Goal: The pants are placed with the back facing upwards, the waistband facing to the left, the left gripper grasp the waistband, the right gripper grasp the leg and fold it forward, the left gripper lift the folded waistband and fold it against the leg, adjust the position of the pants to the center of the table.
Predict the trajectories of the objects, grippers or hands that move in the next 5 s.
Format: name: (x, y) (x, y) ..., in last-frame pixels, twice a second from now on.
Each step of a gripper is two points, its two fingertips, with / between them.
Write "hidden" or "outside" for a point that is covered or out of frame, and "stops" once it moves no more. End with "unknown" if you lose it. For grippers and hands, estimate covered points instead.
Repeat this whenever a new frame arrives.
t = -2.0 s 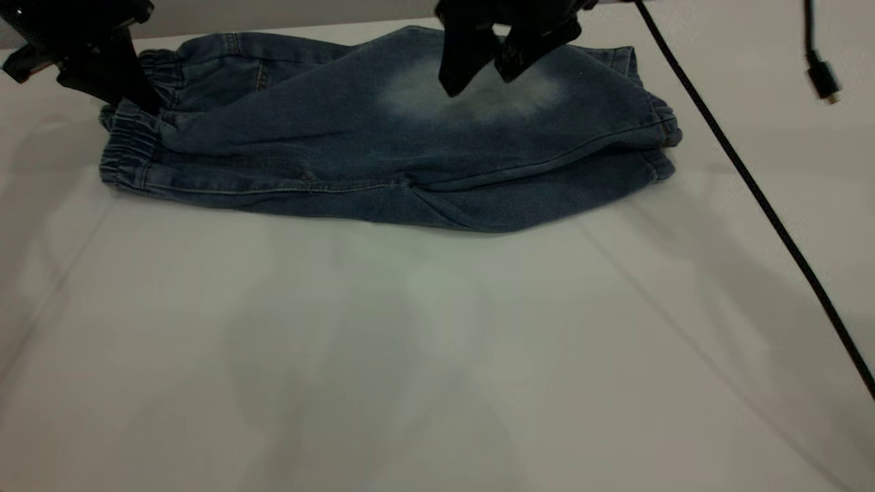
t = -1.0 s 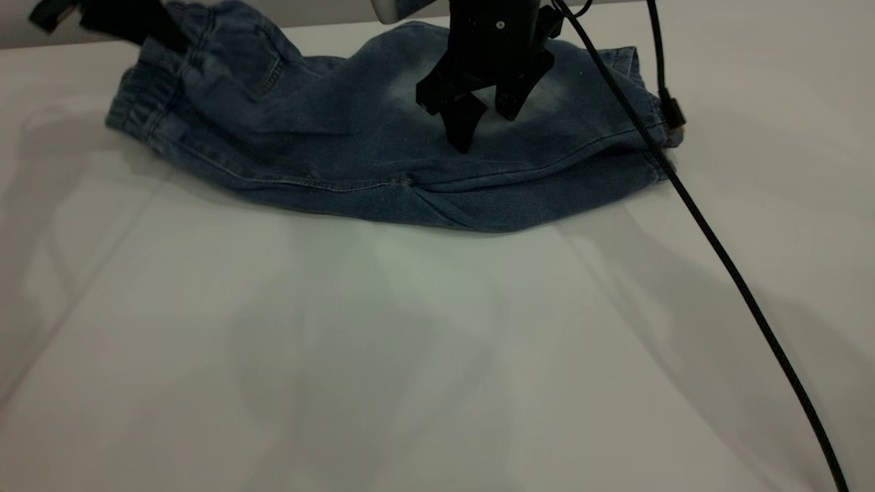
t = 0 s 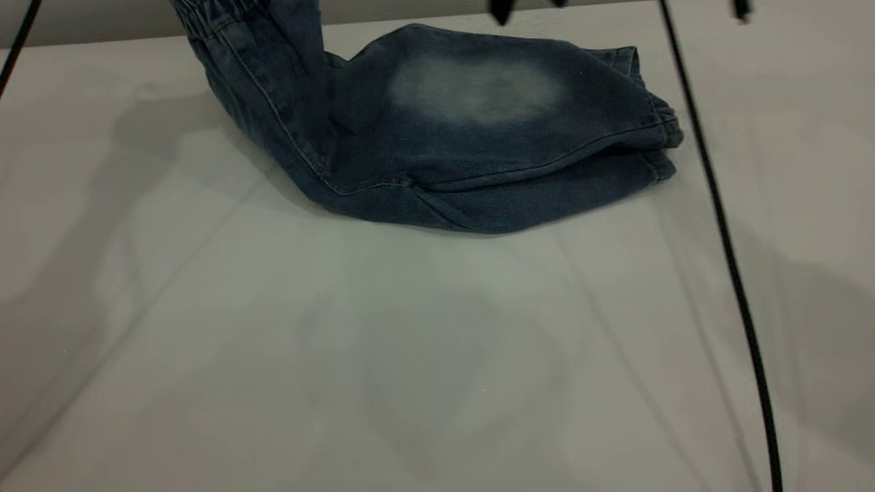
blue denim pants: (435, 118) (445, 118) (457, 116) (464, 116) (489, 120) (507, 127) (524, 133) (541, 139) stops
robot's left gripper: outside outside outside outside outside outside outside (503, 47)/(554, 54) (501, 125)/(547, 147) (500, 159)/(542, 187) (500, 144)/(531, 178)
robot's right gripper: (509, 15)/(548, 2) (543, 110)/(580, 99) (535, 114)/(571, 104) (583, 50)/(621, 41) outside outside outside outside outside outside outside

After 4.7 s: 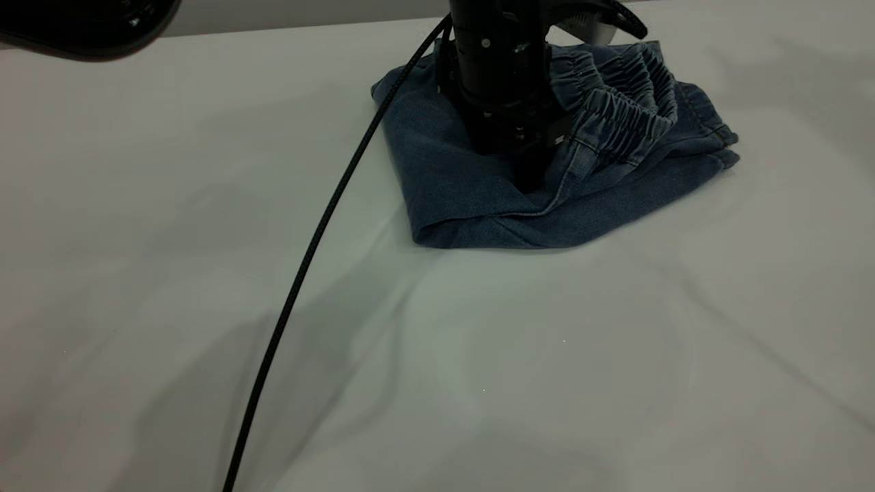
robot's left gripper: (500, 161)/(534, 193) (499, 120)/(533, 154) (518, 103)/(566, 129) (521, 115)/(564, 145) (479, 140)/(519, 173) (487, 71)/(530, 105) outside outside outside stops

